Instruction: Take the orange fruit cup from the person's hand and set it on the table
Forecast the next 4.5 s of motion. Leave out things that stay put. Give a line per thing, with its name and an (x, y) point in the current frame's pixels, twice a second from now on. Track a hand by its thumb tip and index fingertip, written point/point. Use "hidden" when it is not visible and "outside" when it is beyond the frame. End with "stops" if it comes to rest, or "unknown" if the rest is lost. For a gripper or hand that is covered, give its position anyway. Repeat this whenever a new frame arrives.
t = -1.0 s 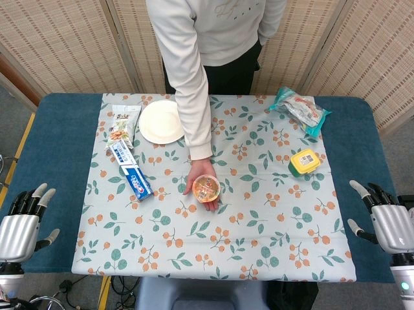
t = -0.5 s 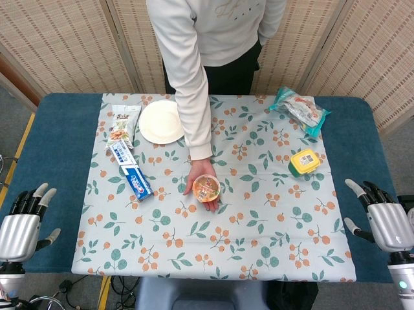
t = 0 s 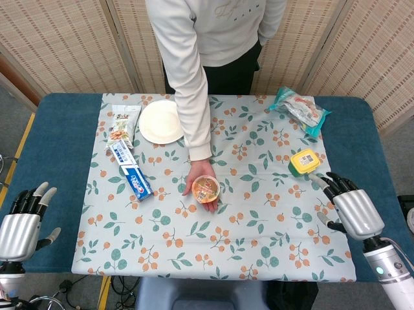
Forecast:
orange fruit cup: (206, 189) (208, 189) (207, 189) (207, 190) (208, 189) (222, 181) (248, 175) (250, 178) stops
left robot hand: (59, 228)/(56, 189) (60, 230)/(56, 190) (53, 232)/(48, 192) (52, 233)/(46, 193) (50, 234)/(44, 194) (49, 234)/(43, 194) (52, 233)/(46, 193) (51, 234)/(45, 194) (52, 231)/(47, 191) (54, 227)/(49, 187)
right robot hand: (318, 213)/(310, 175) (270, 224)/(238, 181) (232, 215)/(199, 179) (221, 210)/(192, 177) (212, 205)/(189, 176) (229, 197)/(208, 168) (254, 192)/(235, 160) (257, 196)/(236, 159) (286, 191)/(268, 147) (330, 192)/(329, 152)

